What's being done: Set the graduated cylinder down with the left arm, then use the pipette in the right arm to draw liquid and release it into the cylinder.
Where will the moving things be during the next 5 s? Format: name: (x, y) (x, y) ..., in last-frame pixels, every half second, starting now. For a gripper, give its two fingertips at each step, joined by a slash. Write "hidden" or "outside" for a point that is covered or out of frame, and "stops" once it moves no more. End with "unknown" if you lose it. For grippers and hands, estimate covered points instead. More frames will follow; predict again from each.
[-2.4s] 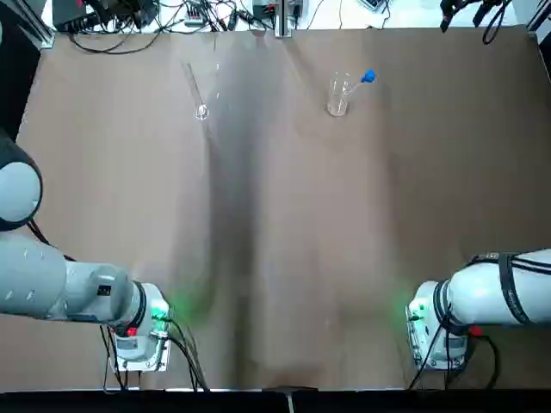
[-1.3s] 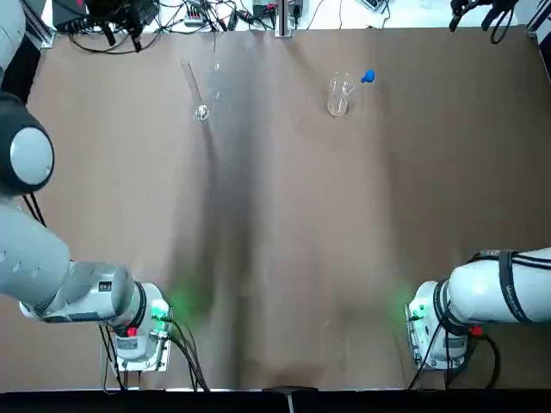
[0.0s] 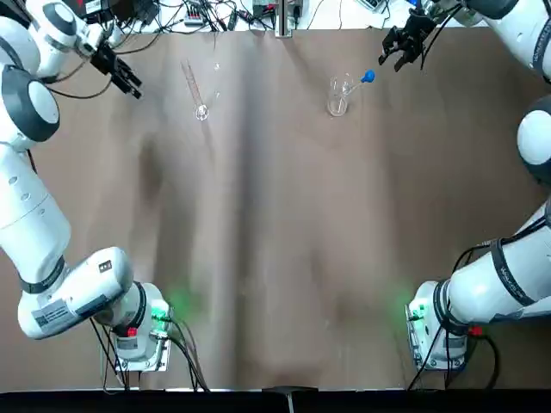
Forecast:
left gripper: (138, 97)/(142, 84) (158, 114)/(163, 94) (174, 122)/(179, 100) (188, 123)/(192, 99) (196, 119)/(198, 96) (200, 119)/(202, 95) (203, 116)/(204, 97) (205, 113)/(206, 101) (207, 113)/(207, 102) (210, 110)/(210, 100) (220, 104)/(221, 95)
right gripper: (381, 64)/(397, 71) (373, 74)/(385, 81) (367, 77)/(378, 85) (363, 77)/(373, 85) (364, 75)/(372, 82) (365, 73)/(370, 79) (365, 69)/(370, 75) (366, 68)/(371, 73) (367, 65)/(373, 69) (368, 64)/(373, 69) (366, 71)/(371, 74)

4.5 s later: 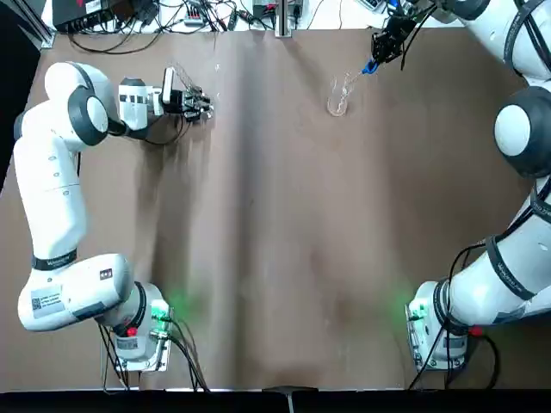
clear glass graduated cylinder: (193, 89) (199, 85) (224, 84) (250, 84) (259, 88) (269, 93) (276, 94) stops
left gripper: (210, 109)/(210, 100) (221, 104)/(221, 94) (243, 102)/(244, 93) (267, 102)/(268, 92) (277, 106)/(277, 96) (282, 112)/(282, 101) (284, 118)/(284, 100) (277, 117)/(276, 93) (261, 108)/(259, 85) (237, 95)/(236, 75) (210, 80)/(211, 60)
right gripper: (368, 65)/(373, 69) (366, 71)/(371, 74) (366, 69)/(371, 73) (367, 67)/(372, 70) (363, 71)/(369, 74) (362, 75)/(368, 77) (362, 75)/(368, 78) (362, 74)/(368, 77) stops

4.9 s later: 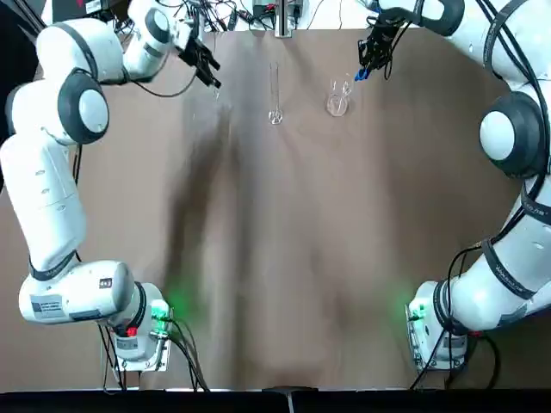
glass pipette with blue bulb: (350, 88) (351, 82) (352, 77) (355, 72) (357, 67) (360, 62) (359, 58) (353, 51) (342, 43) (331, 40) (319, 40)
left gripper: (220, 86)/(219, 67) (186, 62)/(188, 40) (152, 39)/(158, 14) (144, 38)/(155, 16) (136, 37)/(153, 18) (129, 36)/(151, 20) (122, 32)/(148, 22) (115, 30)/(142, 26) (109, 30)/(139, 28) stops
right gripper: (360, 72)/(366, 75) (362, 66)/(368, 69) (363, 59)/(369, 63) (367, 54)/(373, 58) (370, 49)/(376, 52) (374, 44)/(380, 47) (372, 41)/(378, 44) (368, 36)/(374, 39) (359, 27)/(365, 32) (348, 23)/(354, 29) (337, 22)/(343, 29)

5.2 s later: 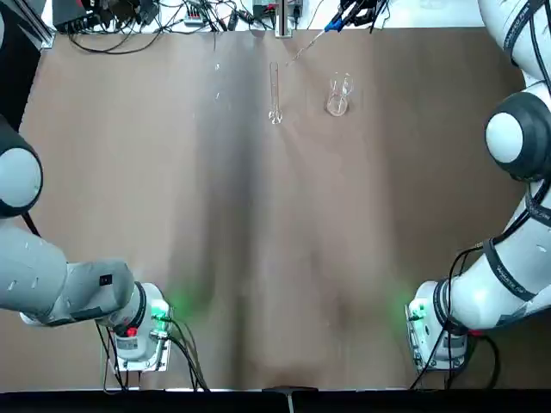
glass pipette with blue bulb: (314, 40) (309, 28) (299, 33) (298, 38) (298, 40) (297, 41) (296, 42) (293, 44) (291, 44) (291, 44) (296, 45)
right gripper: (333, 22)/(338, 28) (329, 9)/(334, 15) (316, 14)/(322, 21) (315, 18)/(321, 25) (315, 20)/(321, 28) (313, 21)/(319, 30) (312, 23)/(318, 31) (310, 26)/(314, 34) (309, 27)/(313, 35) (311, 28)/(315, 35) (316, 30)/(321, 36)

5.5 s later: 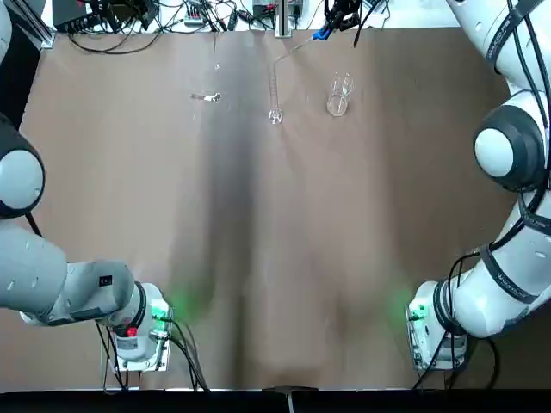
glass pipette with blue bulb: (302, 46) (329, 45) (356, 43) (359, 58) (363, 72) (358, 75) (353, 77) (350, 80) (352, 84) (355, 88) (355, 88)
left gripper: (117, 31)/(147, 27) (117, 31)/(147, 31) (116, 32)/(146, 35) (122, 27)/(151, 28) (127, 22)/(155, 22) stops
right gripper: (321, 32)/(326, 37) (347, 30)/(353, 35) (374, 28)/(379, 33) (375, 41)/(381, 46) (377, 55)/(382, 59) (371, 57)/(377, 61) (364, 59)/(371, 63) (359, 62)/(367, 65) (358, 63)/(368, 65) (361, 61)/(371, 63) (364, 59)/(375, 60)

